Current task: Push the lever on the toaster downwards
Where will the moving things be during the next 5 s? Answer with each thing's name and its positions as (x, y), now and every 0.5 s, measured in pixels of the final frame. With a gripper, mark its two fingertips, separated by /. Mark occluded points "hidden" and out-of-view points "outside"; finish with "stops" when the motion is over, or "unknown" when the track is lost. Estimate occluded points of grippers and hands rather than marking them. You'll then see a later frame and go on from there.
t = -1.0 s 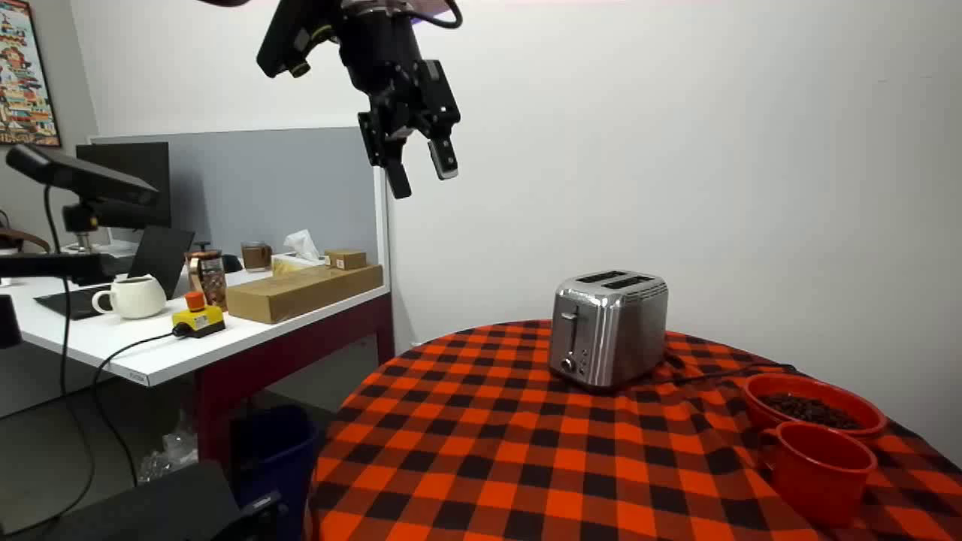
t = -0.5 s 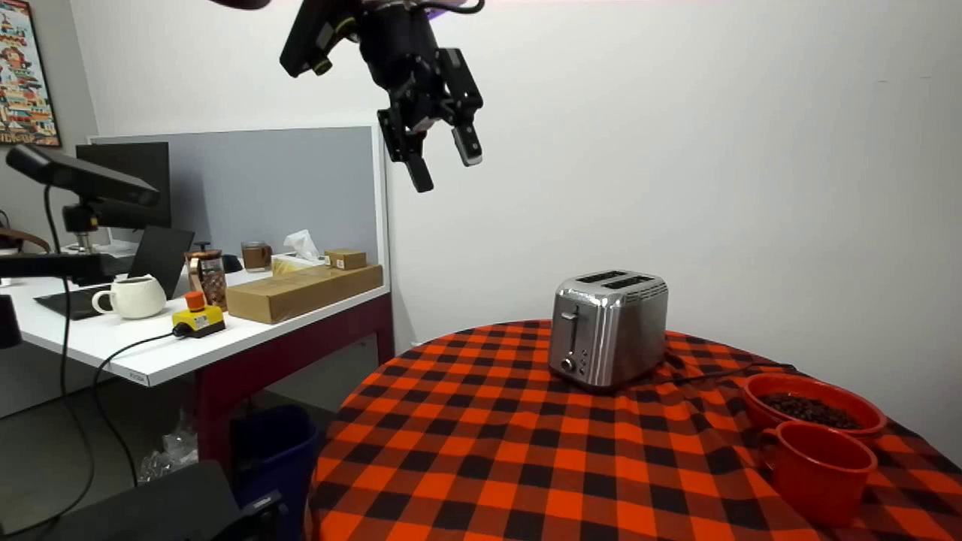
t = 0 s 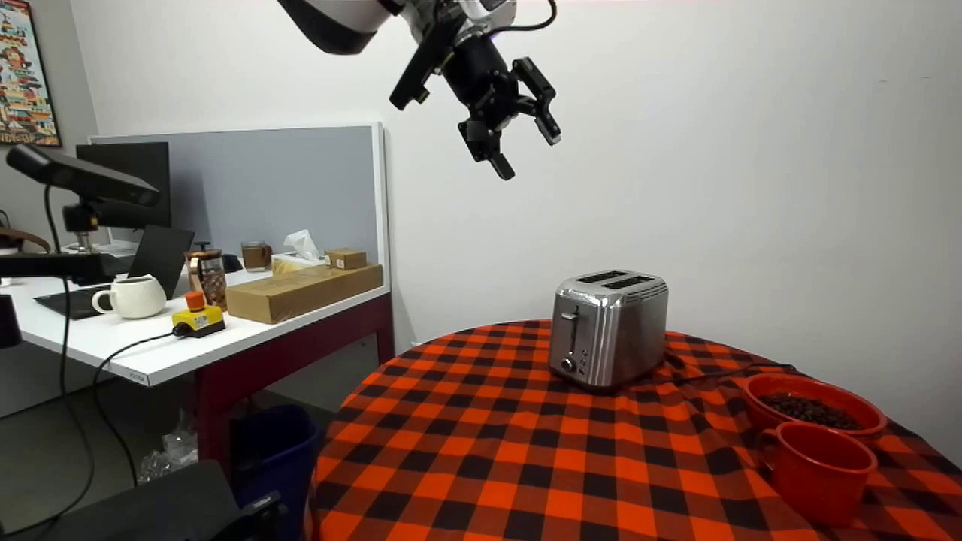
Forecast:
toaster lever: (568, 316) (568, 316) (568, 316) (568, 316) (568, 316) (568, 320) (568, 334) (568, 348) stops
gripper: (556, 143)/(514, 177) (574, 213)/(533, 227) (574, 260)/(555, 262) (568, 286)/(568, 286) (579, 308)/(579, 308) (582, 316)/(582, 316) (581, 333)/(581, 333) (579, 348)/(579, 348) (580, 348)/(579, 348) (579, 350)/(579, 350) (590, 343)/(574, 346)

